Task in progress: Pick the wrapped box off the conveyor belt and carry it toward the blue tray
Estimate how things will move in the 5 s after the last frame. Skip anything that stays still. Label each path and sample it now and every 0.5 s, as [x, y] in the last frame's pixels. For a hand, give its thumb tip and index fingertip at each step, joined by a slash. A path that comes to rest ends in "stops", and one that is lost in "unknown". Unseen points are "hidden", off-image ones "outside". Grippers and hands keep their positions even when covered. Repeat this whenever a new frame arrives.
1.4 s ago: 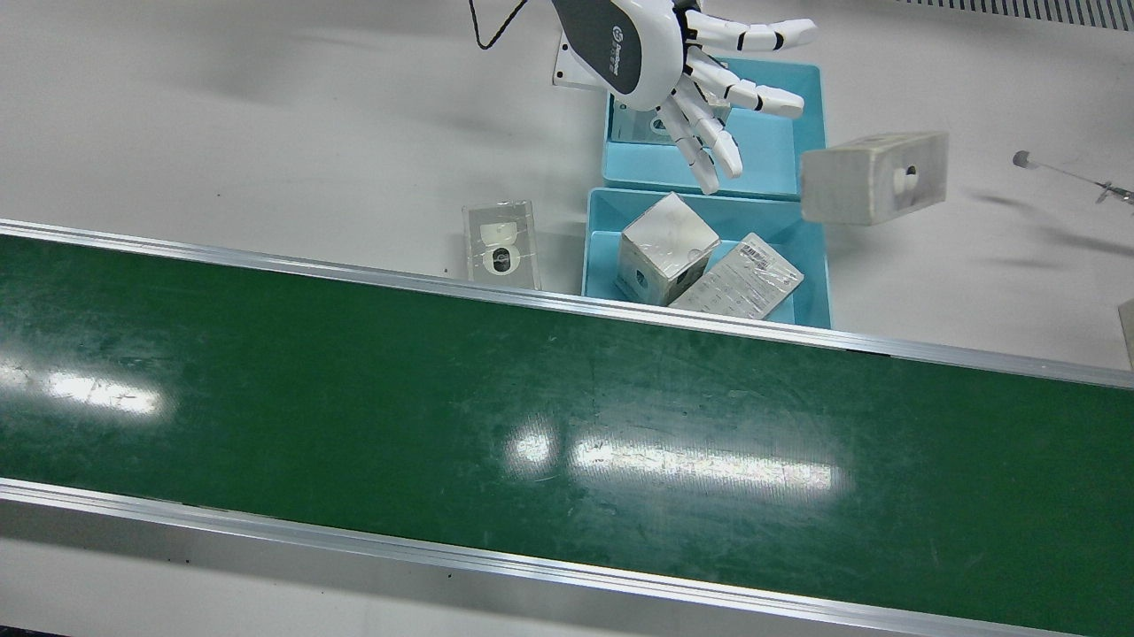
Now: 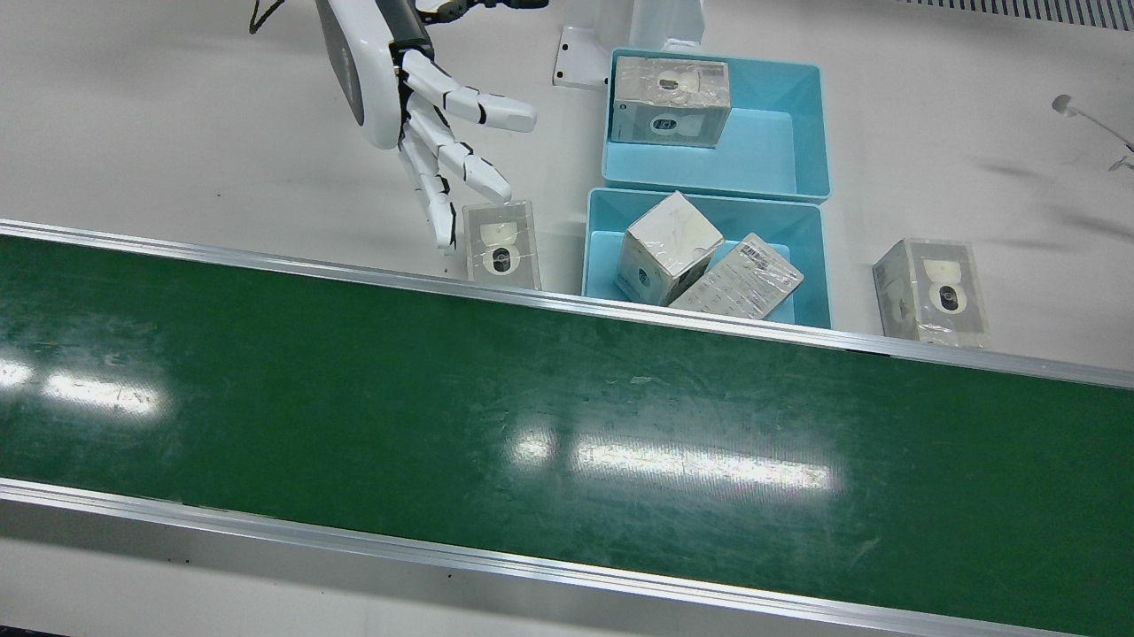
wrapped box with printed picture: [930, 297] [930, 297] [930, 297] [930, 297] [930, 297] [997, 305] hidden hidden hidden hidden hidden
metal reacher tool: [1102, 134] [1105, 149] [1108, 163] [1086, 195] [1024, 255] [1041, 288] hidden hidden hidden [904, 251] [968, 209]
five-fingered robot hand: [546, 2]/[535, 119] [482, 7]/[432, 149] [419, 13]/[329, 179] [347, 43]/[216, 236] [262, 114]/[87, 334] [225, 160]/[20, 397] [228, 165]/[24, 404] [225, 153]/[38, 399] [216, 142]/[44, 400] [206, 132]/[49, 402] [215, 130]/[51, 400]

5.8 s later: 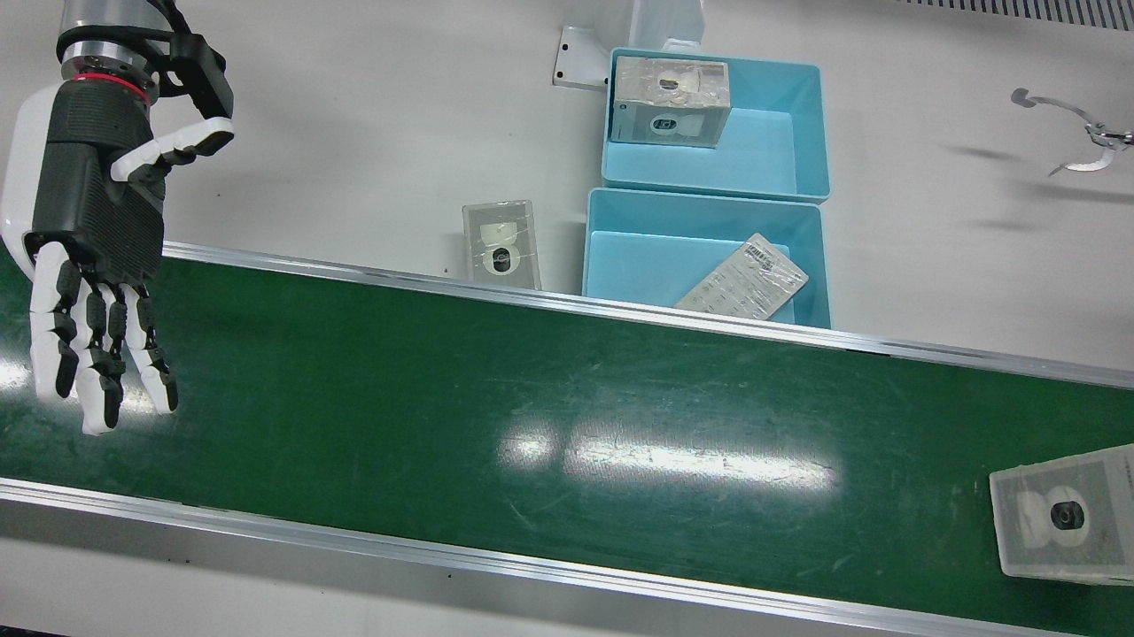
large plastic-wrapped box: [1079, 513] [1062, 509] [1045, 504] [1023, 500] [976, 493] [928, 486] [882, 479] [836, 472] [791, 466] [738, 459] [684, 451]
metal reacher tool: [1084, 134] [1029, 181] [973, 227] [927, 265] hidden hidden hidden hidden [1074, 241] [1065, 238] [1055, 236]
five-fingered robot hand: [232, 129]/[53, 398] [234, 136]/[63, 397] [236, 143]/[73, 397] [240, 150]/[82, 399] [253, 158]/[84, 413] [266, 165]/[87, 426] [286, 185]/[102, 441] [317, 227]/[138, 455] [347, 268]/[173, 470] [382, 290]/[223, 501] [418, 311]/[273, 533]

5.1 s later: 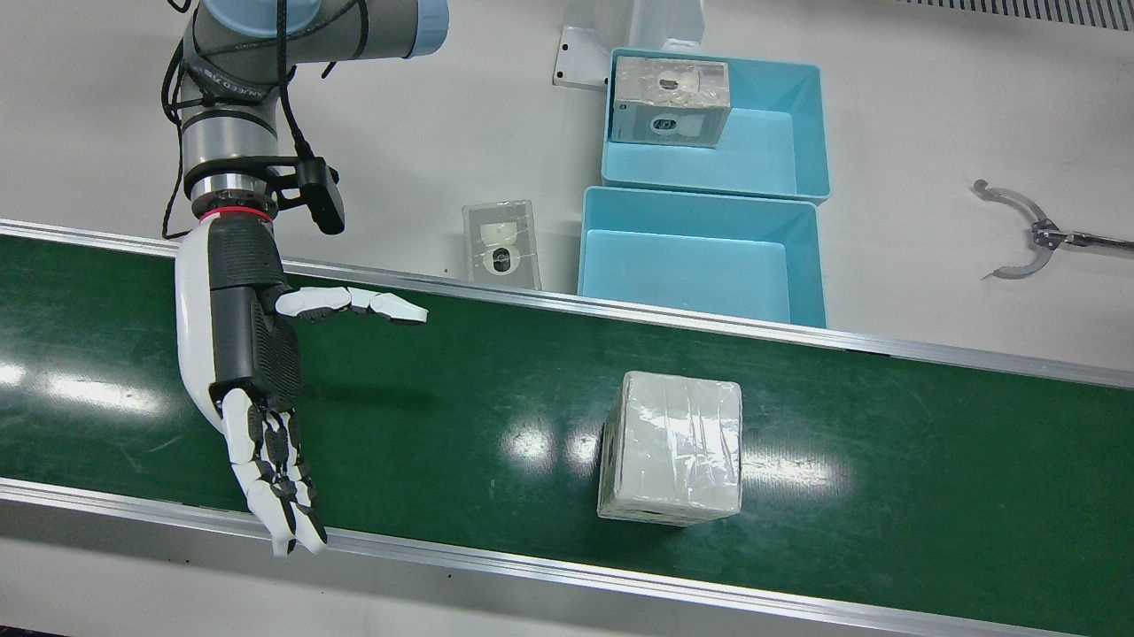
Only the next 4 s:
large plastic-wrapped box: [670, 449] [629, 443] [580, 436] [525, 429] [469, 421] [540, 314] [614, 204] [678, 140] [733, 111]
five-fingered robot hand: [427, 317]/[287, 541] [448, 319]/[330, 533] [469, 326]/[375, 523] [488, 335]/[421, 512] [508, 345]/[467, 501] [563, 234]/[552, 391] [620, 121]/[639, 278] [667, 52]/[711, 191] [708, 17]/[773, 124]

